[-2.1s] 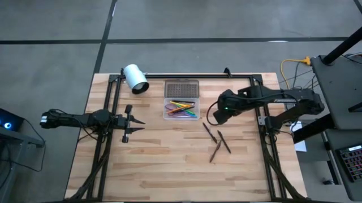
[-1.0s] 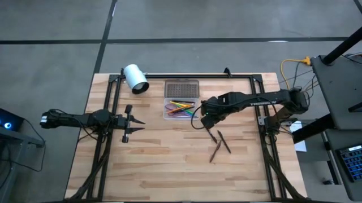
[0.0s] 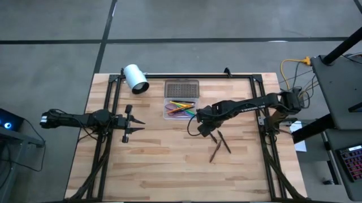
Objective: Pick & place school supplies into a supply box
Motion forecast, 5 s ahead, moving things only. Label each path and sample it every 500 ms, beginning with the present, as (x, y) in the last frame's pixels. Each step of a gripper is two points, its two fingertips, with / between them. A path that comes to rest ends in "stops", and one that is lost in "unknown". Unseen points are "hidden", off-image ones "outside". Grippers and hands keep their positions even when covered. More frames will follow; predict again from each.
black pen: (210, 133) (210, 133) (210, 133) (210, 133) (210, 133) (210, 133) (210, 133) (210, 133) (206, 130) (198, 127) (191, 122)
robot's right gripper: (210, 127)/(212, 125) (211, 130)/(213, 129) (210, 131)/(212, 130) (210, 133)/(211, 132) (211, 134)/(212, 133) (210, 136)/(212, 135) (209, 135)/(211, 134) (210, 135)/(211, 134) (206, 135)/(206, 135) (198, 132)/(198, 132) (191, 121)/(191, 121)

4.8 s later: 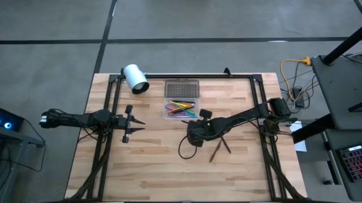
black pen: (193, 125) (188, 118) (183, 114) (182, 108) stops
robot's right gripper: (195, 124)/(195, 124) (189, 117)/(189, 116) (185, 111)/(185, 110) (186, 105)/(186, 105) (185, 105)/(186, 103) (185, 105)/(186, 103) (186, 106)/(186, 104) (189, 113)/(189, 111) (200, 120)/(201, 118) (207, 130)/(209, 128) (218, 136)/(220, 134)

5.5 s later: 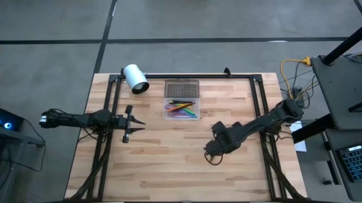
robot's right gripper: (222, 136)/(224, 135) (226, 135)/(228, 134) (228, 134)/(230, 133) (224, 135)/(227, 134) (226, 136)/(228, 135) (225, 139)/(228, 138) (228, 144)/(230, 143) (225, 145)/(228, 144) (221, 146)/(223, 145) (220, 149)/(222, 147) (218, 143)/(220, 141)

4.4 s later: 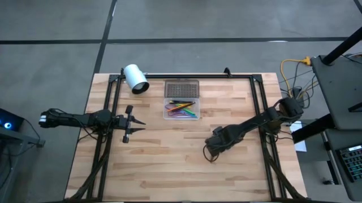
black pen: hidden hidden hidden hidden hidden (223, 142) (223, 142) (223, 141) (222, 138) (217, 131) (213, 124)
robot's right gripper: (222, 148)/(224, 147) (216, 147)/(217, 145) (222, 137)/(224, 135) (222, 136)/(223, 134) (224, 140)/(225, 137) (225, 141)/(226, 139) (225, 141)/(226, 139) (225, 141)/(226, 139) (225, 140)/(226, 139) (222, 133)/(222, 133) (214, 125)/(214, 125)

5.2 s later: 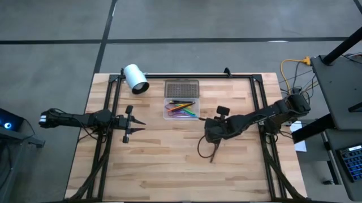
black pen: (211, 121) (199, 116) (186, 110) (185, 111) stops
robot's right gripper: (212, 121)/(212, 121) (203, 112)/(203, 112) (190, 105)/(190, 105) (184, 107)/(185, 104) (183, 106)/(184, 103) (191, 112)/(191, 109) (194, 135)/(193, 132) (203, 150)/(201, 148) (212, 153)/(210, 151) (215, 154)/(213, 152) (217, 153)/(215, 152)

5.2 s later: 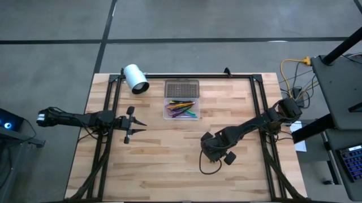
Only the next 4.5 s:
dark red pen: (215, 151) hidden hidden hidden hidden hidden (191, 118) (186, 108) (183, 106) (183, 106)
robot's right gripper: (214, 154)/(213, 152) (217, 153)/(215, 152) (216, 153)/(215, 152) (215, 151)/(215, 151) (208, 139)/(208, 139) (197, 131)/(197, 131) (189, 119)/(189, 119) (186, 107)/(186, 106) (183, 106)/(183, 105) (183, 107)/(183, 104)

